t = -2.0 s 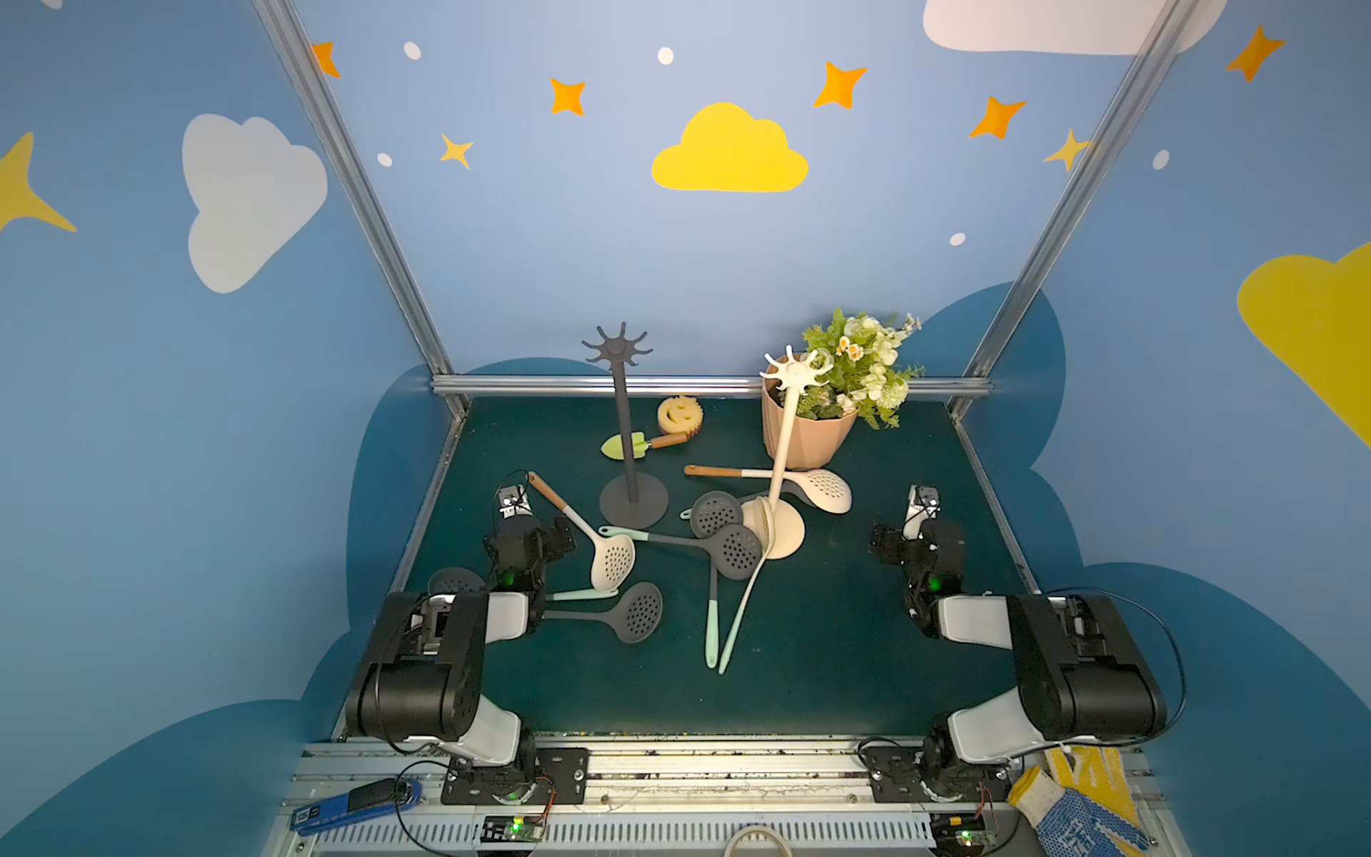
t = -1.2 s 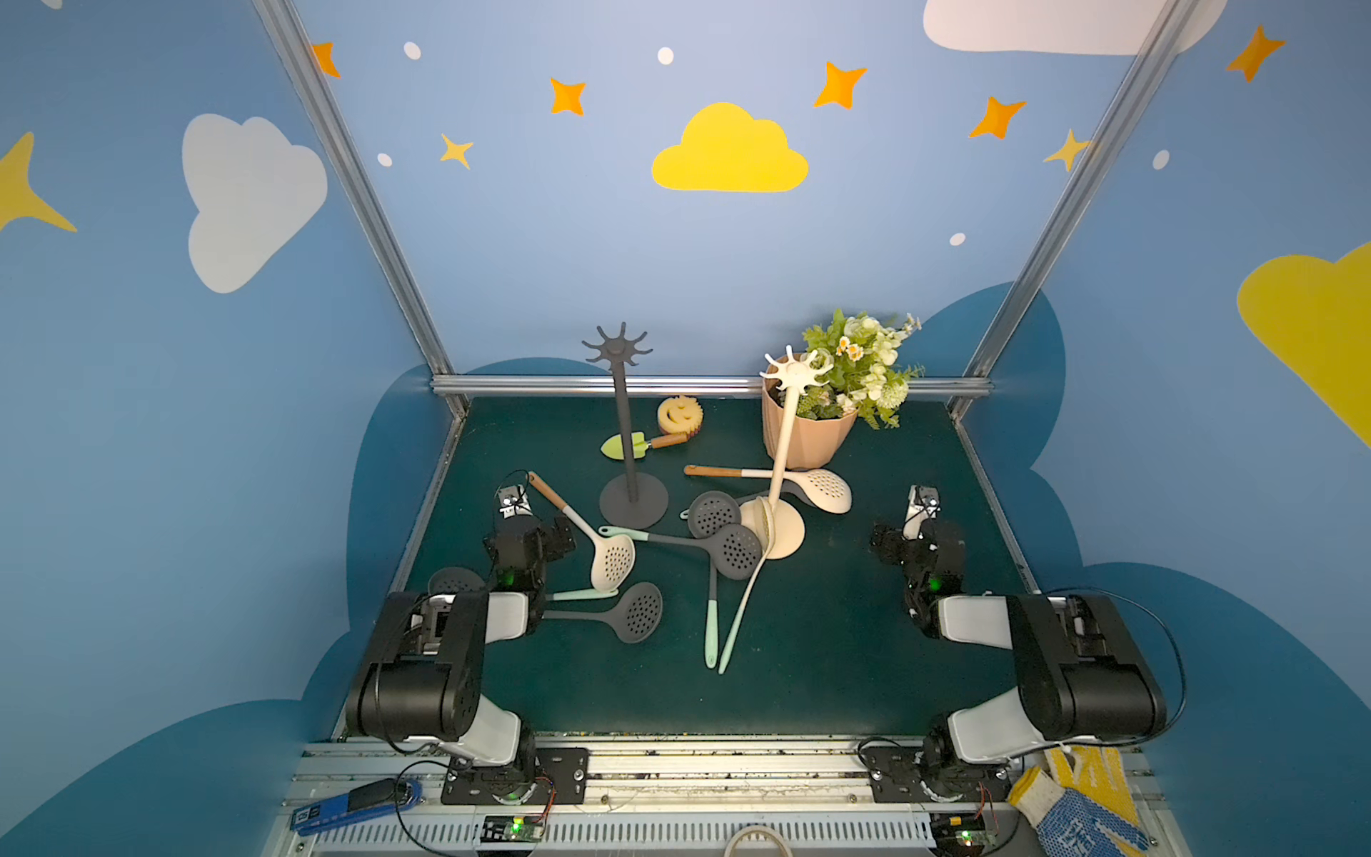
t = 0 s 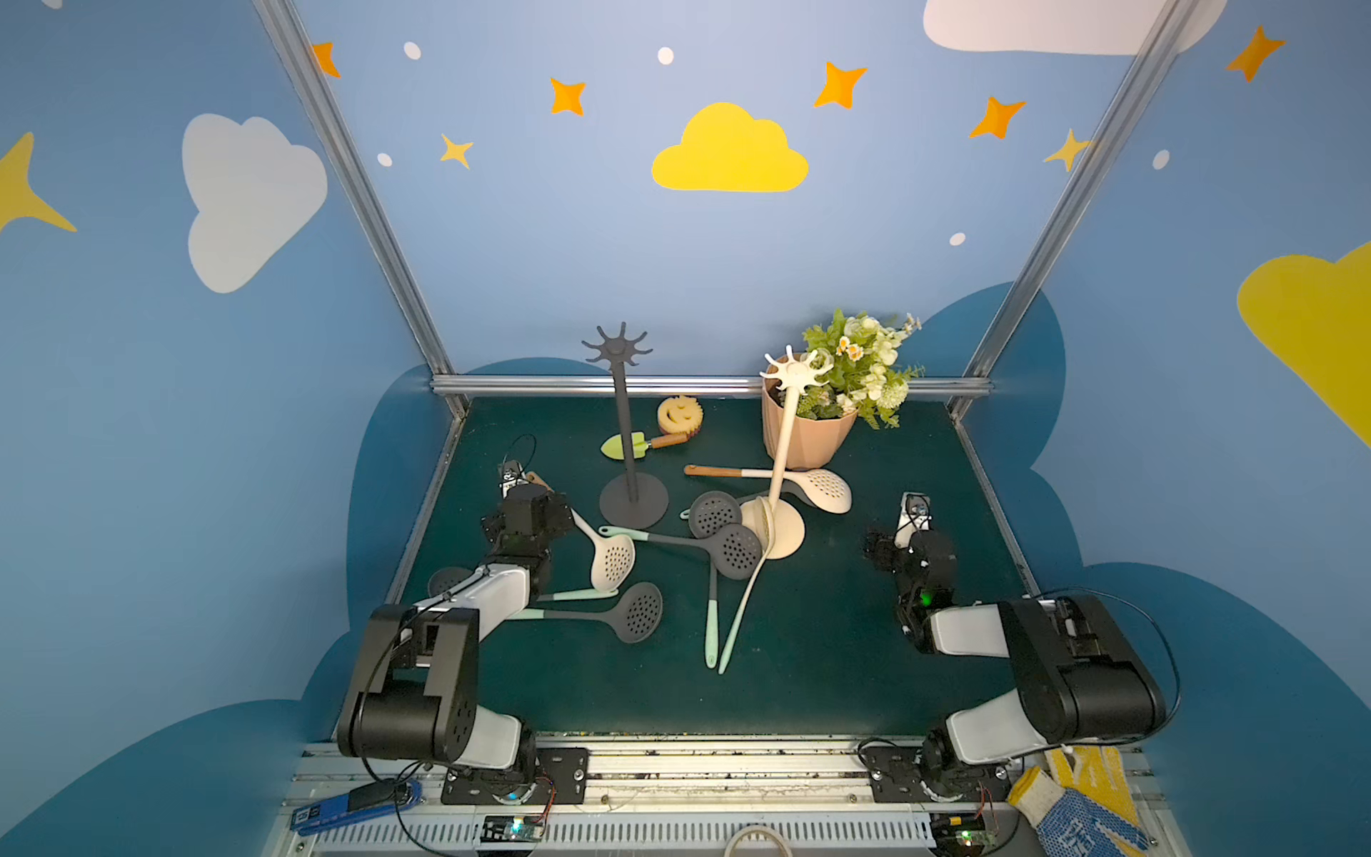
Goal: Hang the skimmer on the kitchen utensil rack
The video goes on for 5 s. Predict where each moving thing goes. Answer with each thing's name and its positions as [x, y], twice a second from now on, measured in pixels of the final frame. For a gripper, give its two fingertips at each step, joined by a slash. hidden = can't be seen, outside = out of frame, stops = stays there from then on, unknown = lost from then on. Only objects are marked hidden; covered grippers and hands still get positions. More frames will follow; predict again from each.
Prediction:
cream skimmer with mint handle: [750, 583] [750, 583] [750, 583] [750, 583] [750, 583] [750, 583] [752, 583] [755, 583] [766, 583] [788, 581] [820, 583]
left gripper: [491, 523]/[566, 514] [518, 510]/[591, 510] [563, 516]/[600, 544] [606, 525]/[625, 557] [620, 523]/[633, 556] [627, 523]/[638, 554] [628, 521]/[639, 552] [630, 519]/[640, 551] [630, 518]/[641, 551] [635, 521]/[646, 552] [657, 534]/[663, 569]
right gripper: [868, 542]/[945, 546] [876, 536]/[955, 540] [865, 542]/[938, 533] [801, 574]/[855, 551] [769, 557]/[812, 535] [754, 549]/[786, 533] [754, 548]/[777, 538] [757, 548]/[772, 543] [762, 551]/[775, 547] [784, 557]/[797, 552] [831, 555]/[844, 549]

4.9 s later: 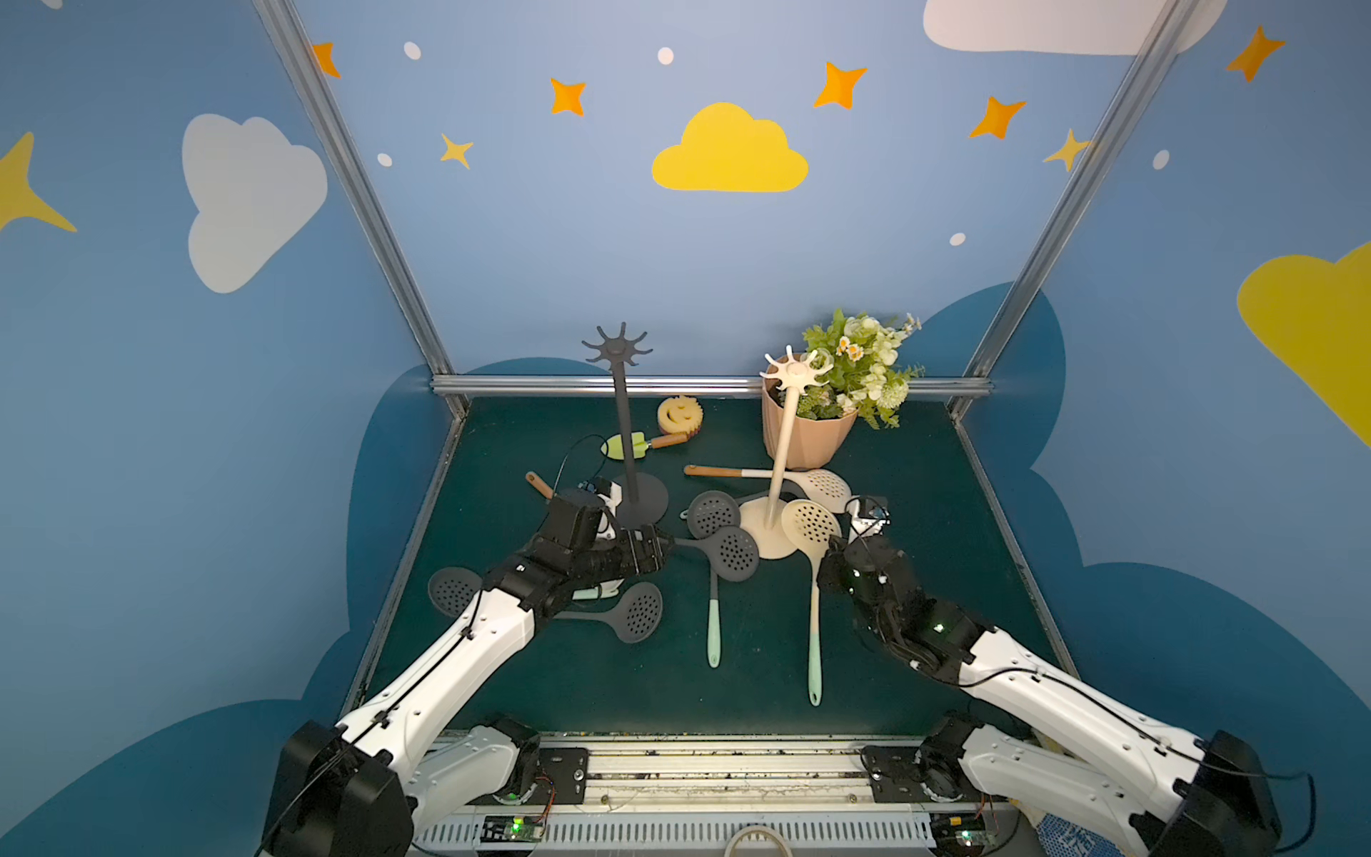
cream skimmer with mint handle: [814, 585] [859, 574] [874, 570] [890, 566] [898, 564] stops
left gripper: [653, 531]/[660, 566] [680, 549]/[681, 591] [711, 565]/[710, 611] [750, 559]/[745, 606] [775, 557]/[762, 605] [803, 560]/[786, 610] [826, 567]/[809, 603] [820, 571]/[816, 587] [818, 566]/[816, 579] stops
right gripper: [823, 555]/[835, 548] [887, 558]/[898, 550] [912, 569]/[924, 563] [927, 577]/[940, 572] [934, 578]/[946, 574] stops

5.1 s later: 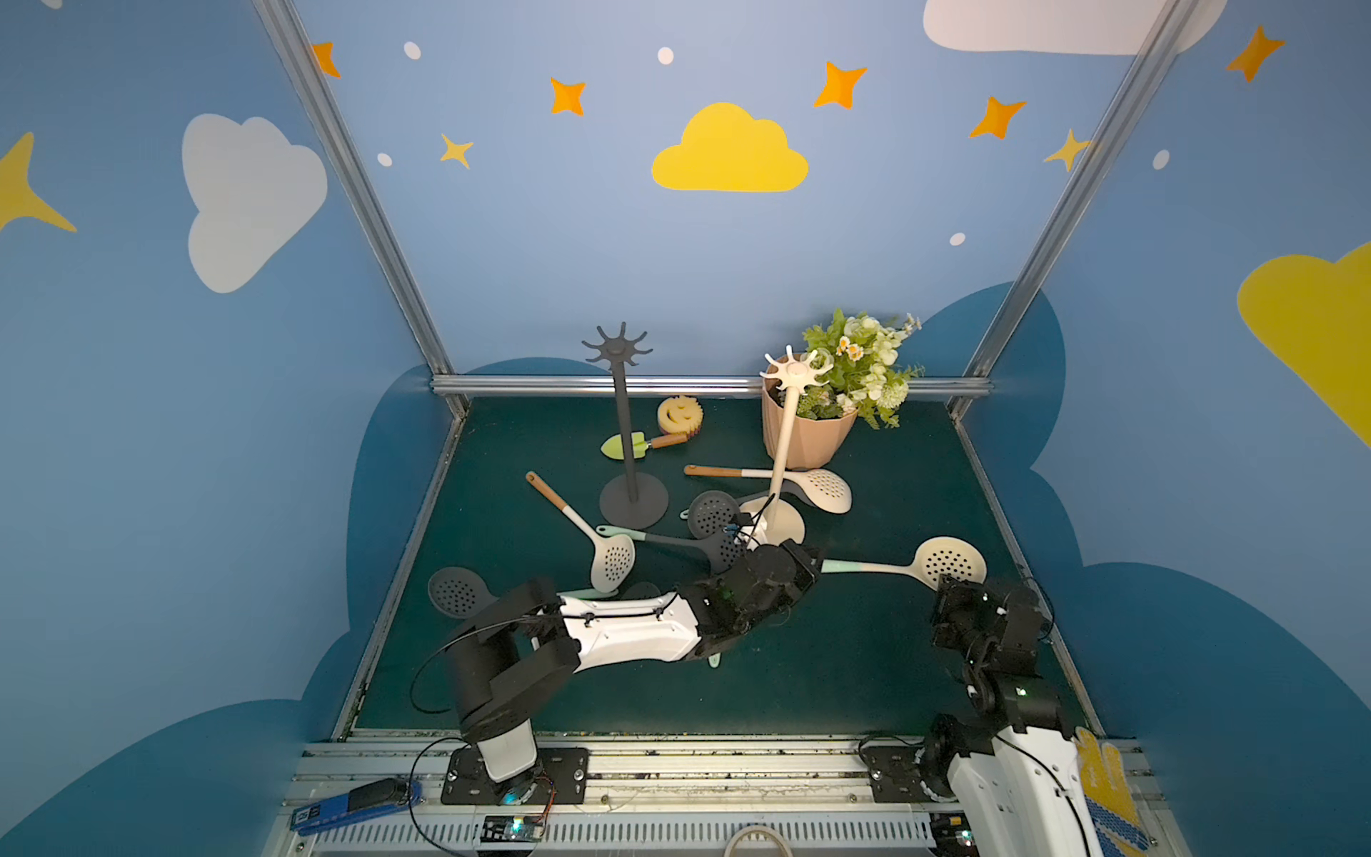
cream skimmer with mint handle: [902, 566] [848, 542] [793, 551] [797, 563] [799, 562] [810, 553] [831, 533] [854, 519] [848, 482] [842, 454] [833, 439]
left gripper: [823, 559]/[820, 572] [778, 527]/[773, 538] [730, 503]/[724, 514] [733, 501]/[726, 512] [728, 510]/[722, 521] [732, 503]/[724, 518] [743, 480]/[736, 507] [733, 510]/[719, 547] stops
right gripper: [940, 585]/[953, 578] [908, 570]/[925, 551] [850, 561]/[865, 527] [780, 593]/[805, 544] [751, 569]/[781, 535] [768, 544]/[783, 532] [821, 529]/[833, 520] [846, 497]/[853, 487] [842, 450]/[848, 439] [835, 422]/[842, 414] [827, 409]/[833, 401]

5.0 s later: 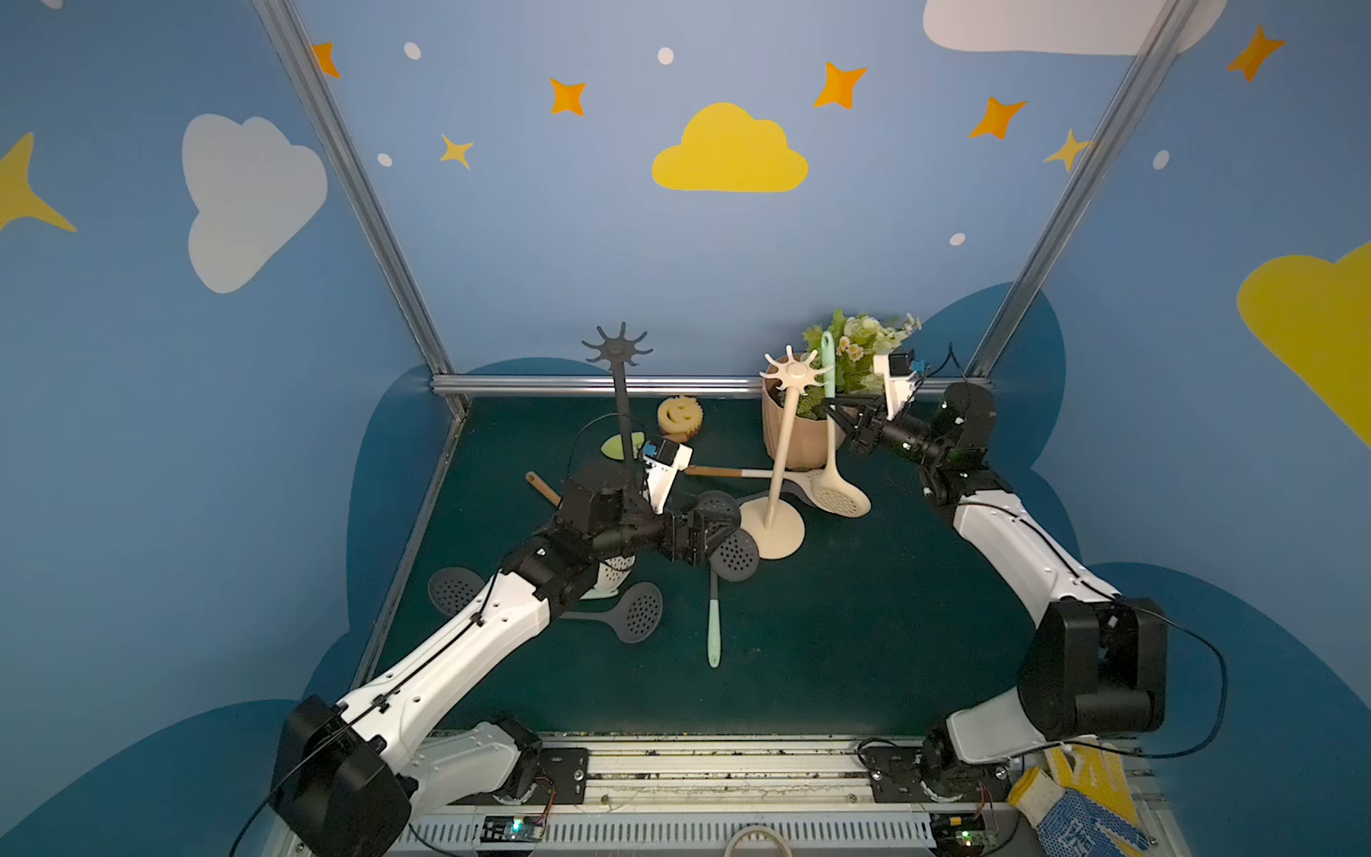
cream skimmer with mint handle: [833, 439] [829, 440] [828, 443] [832, 441] [833, 440] [833, 443] [835, 442] [835, 443] [832, 447] [809, 440] [780, 430]
right gripper: [827, 409]/[833, 401] [817, 412]/[824, 404] [815, 415]/[822, 406] [821, 411]/[828, 402] [824, 411]/[830, 402] [820, 416]/[827, 407] [822, 414]/[829, 405] [821, 415]/[827, 407] [815, 421]/[823, 411] [819, 468]/[830, 451] [825, 525]/[840, 501]

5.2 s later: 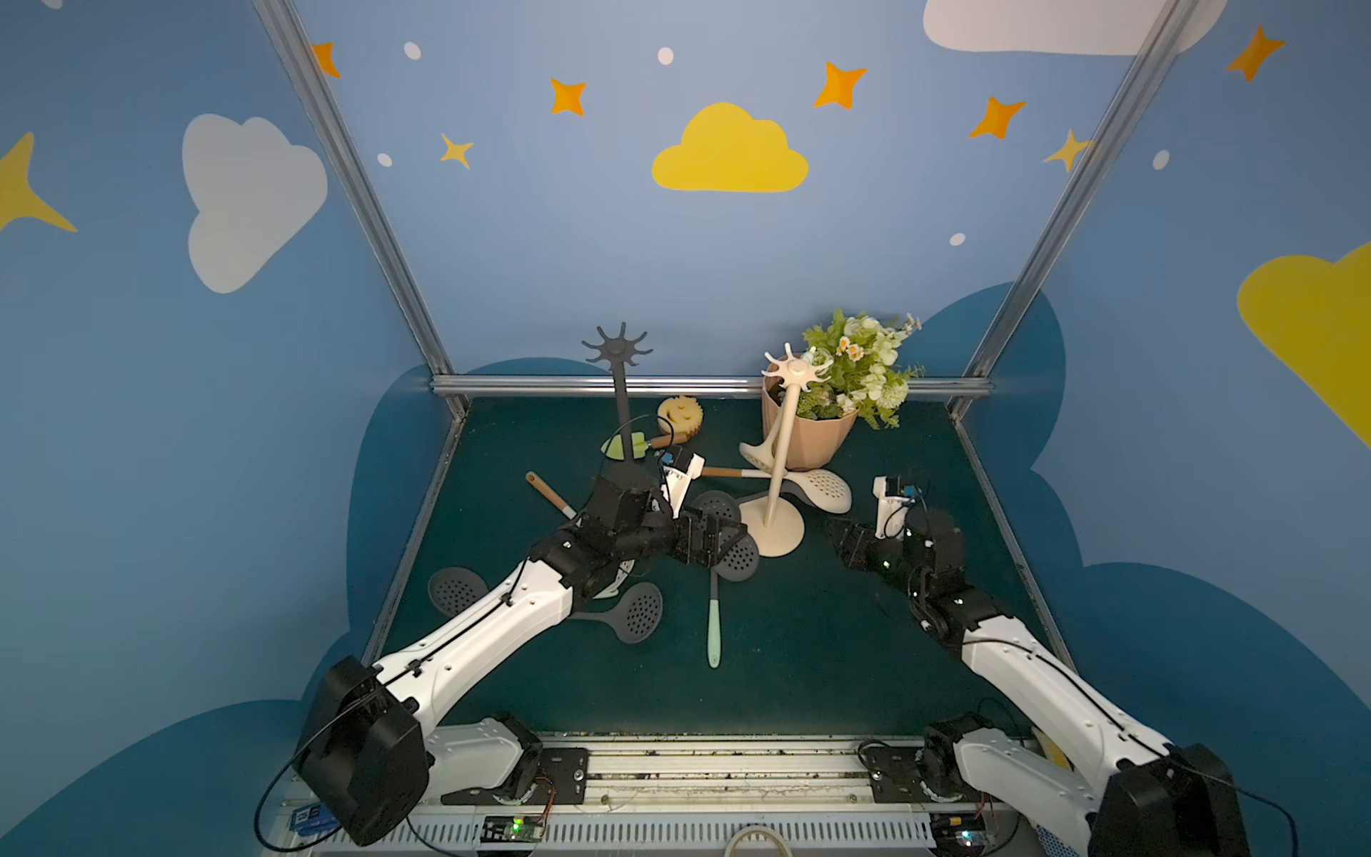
grey skimmer with mint handle: [692, 544] [692, 544] [692, 544] [692, 544] [692, 544] [692, 544] [701, 546] [711, 551] [726, 552] [751, 551] [776, 550]
left gripper: [745, 525]/[730, 559] [727, 536]/[717, 573] [712, 541]/[702, 580] [697, 536]/[684, 573] [681, 533]/[672, 561] [675, 536]/[671, 548] [692, 537]/[686, 548] [710, 543]/[704, 554] [730, 545]/[725, 557] [759, 545]/[754, 557] [787, 546]/[780, 557]
right gripper: [827, 548]/[844, 521] [826, 577]/[844, 550] [823, 597]/[839, 571] [817, 605]/[827, 579] [813, 608]/[821, 582] [814, 606]/[823, 578] [825, 606]/[832, 577] [829, 604]/[834, 574] [815, 599]/[828, 571] [799, 595]/[817, 565] [787, 589]/[802, 558]

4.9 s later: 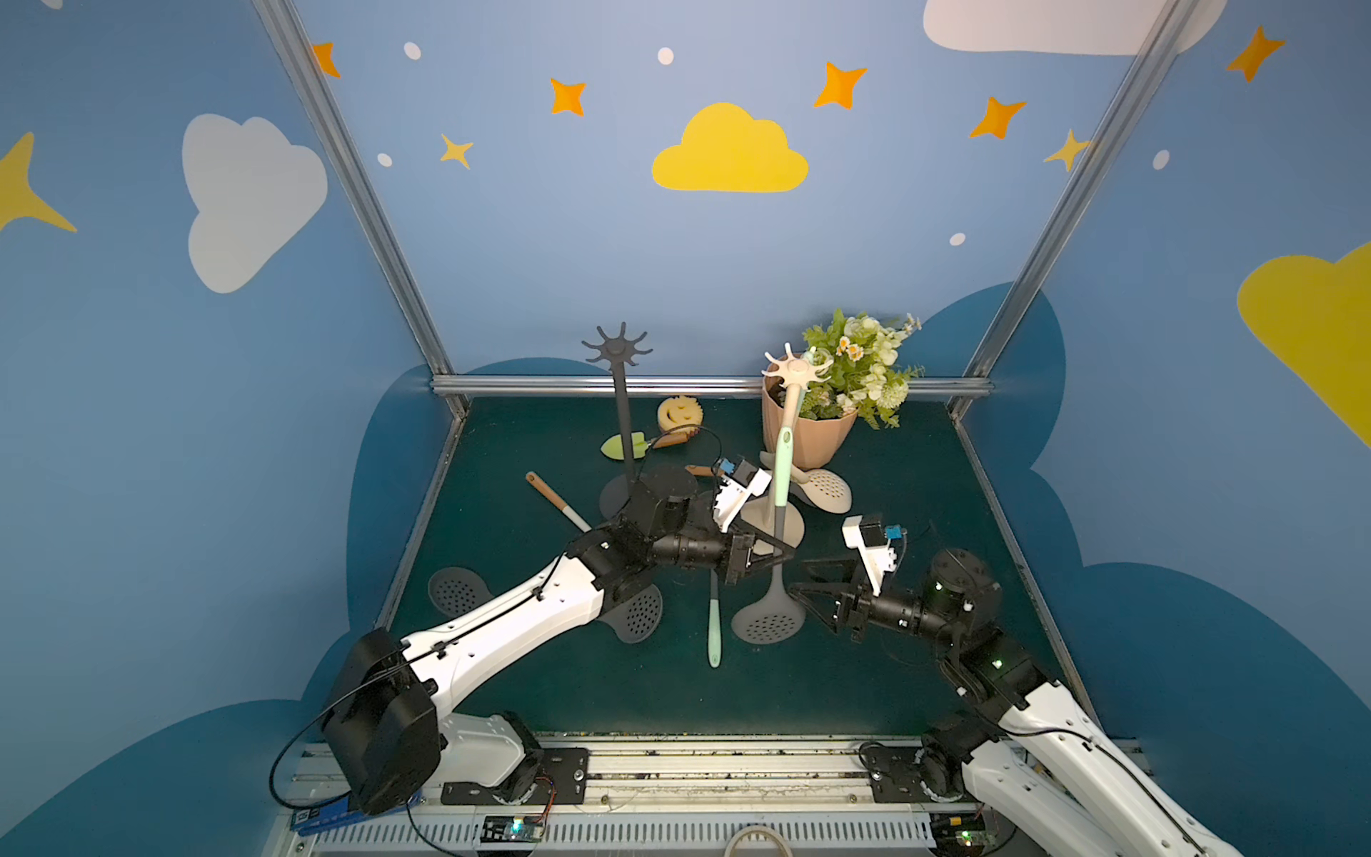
grey skimmer with mint handle: [775, 551] [780, 547] [782, 541] [793, 535] [840, 511] [856, 472] [853, 450] stops
left gripper: [786, 546]/[780, 557] [789, 543]/[782, 554] [791, 537]/[783, 552] [783, 522]/[771, 556] [746, 511]/[734, 549] [723, 507]/[715, 546] stops
right gripper: [791, 591]/[805, 559] [775, 578]/[788, 553] [764, 569]/[780, 554] [783, 562]/[793, 553] [830, 535]/[842, 527] [846, 493]/[859, 487] [844, 478]/[857, 471] stops

